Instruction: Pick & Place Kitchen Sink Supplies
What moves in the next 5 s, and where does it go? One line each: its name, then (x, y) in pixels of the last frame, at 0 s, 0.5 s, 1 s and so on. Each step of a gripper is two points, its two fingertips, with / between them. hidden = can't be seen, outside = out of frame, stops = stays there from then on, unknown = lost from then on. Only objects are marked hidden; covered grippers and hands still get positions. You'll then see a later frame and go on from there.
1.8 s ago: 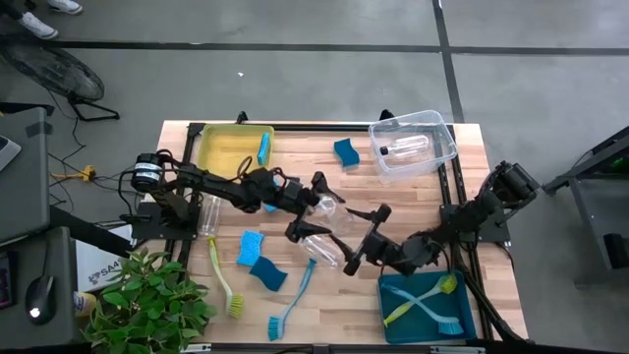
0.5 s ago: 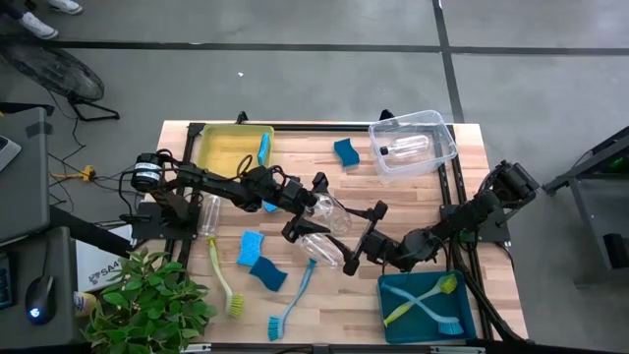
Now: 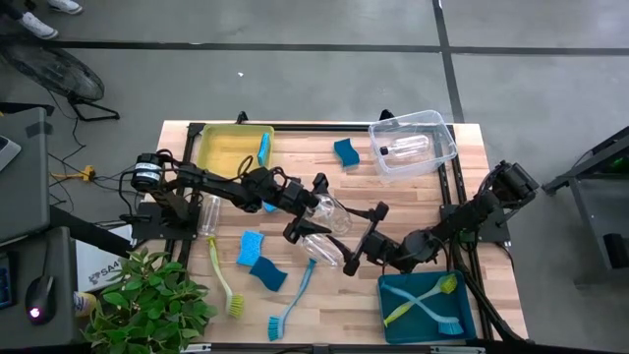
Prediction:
robot's left gripper: (344, 207)/(333, 229) (345, 203)/(335, 226) (346, 201)/(338, 224) (349, 198)/(345, 220) (346, 204)/(343, 225) stops
robot's right gripper: (328, 233)/(342, 208) (330, 227)/(348, 202) (335, 228)/(355, 203) (342, 241)/(361, 214) (327, 222)/(343, 194) (324, 217)/(335, 194) (326, 212)/(333, 198) stops

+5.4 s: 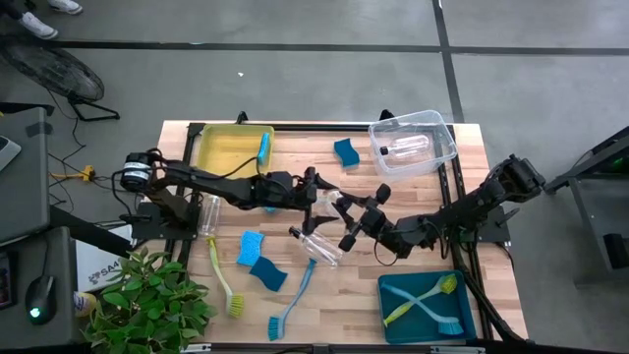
clear plastic bottle: (335, 205) (334, 206) (334, 206) (336, 206) (338, 206) (349, 198) (371, 178) (393, 158) (406, 148) (406, 153) (406, 157)
robot's left gripper: (339, 189)/(339, 217) (339, 193)/(339, 220) (339, 194)/(338, 221) (338, 191)/(338, 219) (337, 193)/(336, 222) (332, 184)/(333, 212) (318, 179)/(320, 207) (316, 179)/(320, 207) stops
robot's right gripper: (334, 200)/(340, 192) (333, 201)/(339, 193) (333, 202)/(339, 194) (334, 199)/(341, 192) (335, 203)/(341, 195) (340, 199)/(346, 192) (378, 157)/(387, 152) (408, 125)/(418, 121) (402, 133)/(409, 127) (404, 149)/(407, 142) (403, 156)/(405, 143)

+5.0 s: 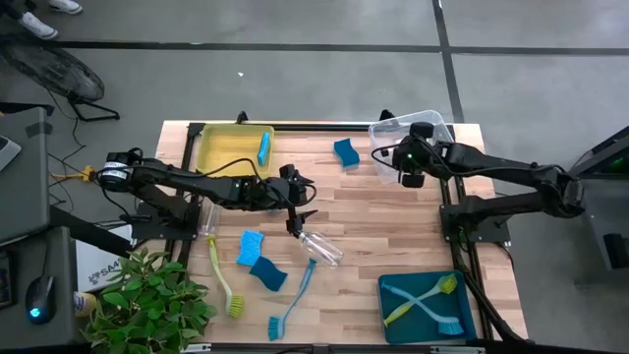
robot's left gripper: (313, 183)/(317, 210) (313, 183)/(317, 210) (313, 183)/(318, 210) (311, 184)/(316, 210) (313, 180)/(318, 206) (313, 178)/(319, 205) (307, 179)/(313, 205) (294, 178)/(300, 205) (290, 181)/(296, 207) stops
robot's right gripper: (403, 156)/(405, 143) (400, 152)/(405, 139) (384, 164)/(389, 151) (366, 182)/(370, 168) (362, 190)/(366, 177) (360, 184)/(366, 170) (342, 184)/(345, 170) (330, 163)/(336, 152) (333, 162)/(340, 153) (335, 161)/(343, 152) (343, 166)/(351, 158)

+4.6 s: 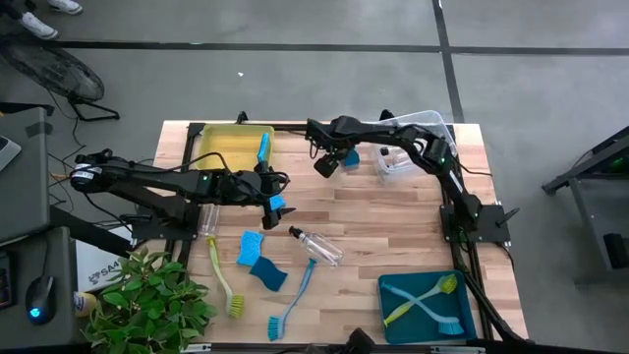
blue scrub sponge: (346, 152) (346, 152) (347, 155) (343, 156) (330, 159) (327, 159) (328, 158) (339, 151) (358, 157) (354, 169) (351, 170)
robot's left gripper: (290, 182)/(295, 208) (289, 182)/(295, 208) (289, 182)/(295, 208) (289, 183)/(295, 209) (290, 182)/(295, 208) (291, 180)/(297, 206) (287, 167)/(297, 193) (287, 172)/(295, 198) (292, 170)/(301, 196) (313, 161)/(322, 186) (320, 157)/(328, 178)
robot's right gripper: (335, 162)/(343, 154) (343, 167)/(350, 158) (345, 170)/(347, 167) (347, 171)/(347, 171) (340, 167)/(340, 167) (338, 168)/(338, 168) (341, 166)/(341, 166) (352, 159)/(352, 159) (371, 167)/(371, 167) (365, 177)/(365, 177) (362, 178)/(362, 178)

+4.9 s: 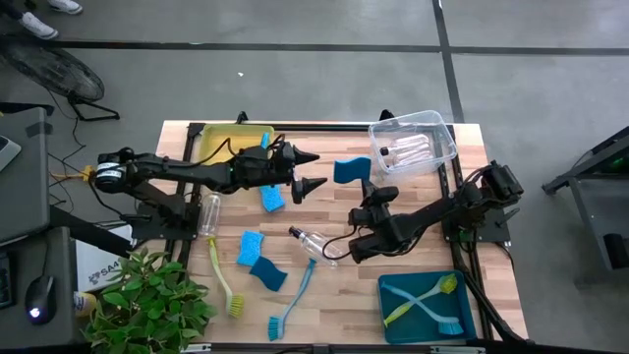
blue scrub sponge: (352, 170) (343, 172) (336, 173) (336, 172) (336, 172) (336, 172) (334, 169) (329, 162) (324, 154) (311, 147) (289, 139)
robot's left gripper: (320, 157)/(327, 179) (320, 154)/(329, 170) (321, 159)/(329, 172) (322, 162)/(328, 171) (323, 165)/(326, 169) (325, 167)/(325, 168) (325, 167)/(325, 168) (325, 168)/(325, 168) (322, 158)/(322, 158) (301, 142)/(301, 143) (276, 136)/(277, 136)
robot's right gripper: (363, 178)/(363, 178) (356, 178)/(356, 178) (349, 180)/(349, 180) (349, 178)/(349, 178) (349, 178)/(349, 178) (349, 178)/(349, 178) (349, 178)/(349, 178) (347, 183)/(350, 177) (352, 193)/(359, 185) (356, 192)/(367, 182) (354, 192)/(365, 182)

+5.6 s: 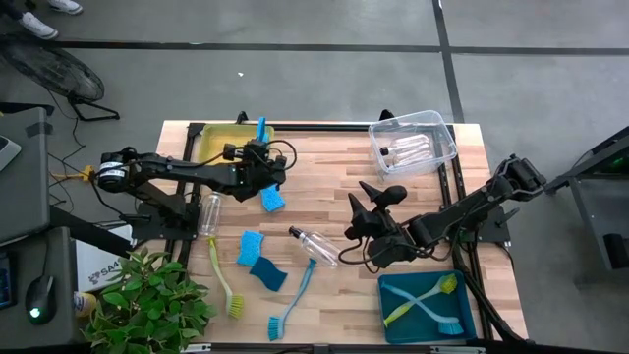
blue scrub sponge: (261, 131) (263, 134) (264, 138) (260, 138) (253, 137) (249, 137) (253, 138) (257, 139) (258, 143) stops
robot's left gripper: (258, 137)/(259, 137) (252, 135)/(253, 136) (263, 142)/(263, 142) (245, 135)/(246, 135) (245, 142)/(246, 142) (247, 141)/(247, 141) (251, 142)/(251, 142) (250, 143)/(254, 143) (249, 143)/(257, 144) (250, 141)/(259, 142) (260, 141)/(269, 143)

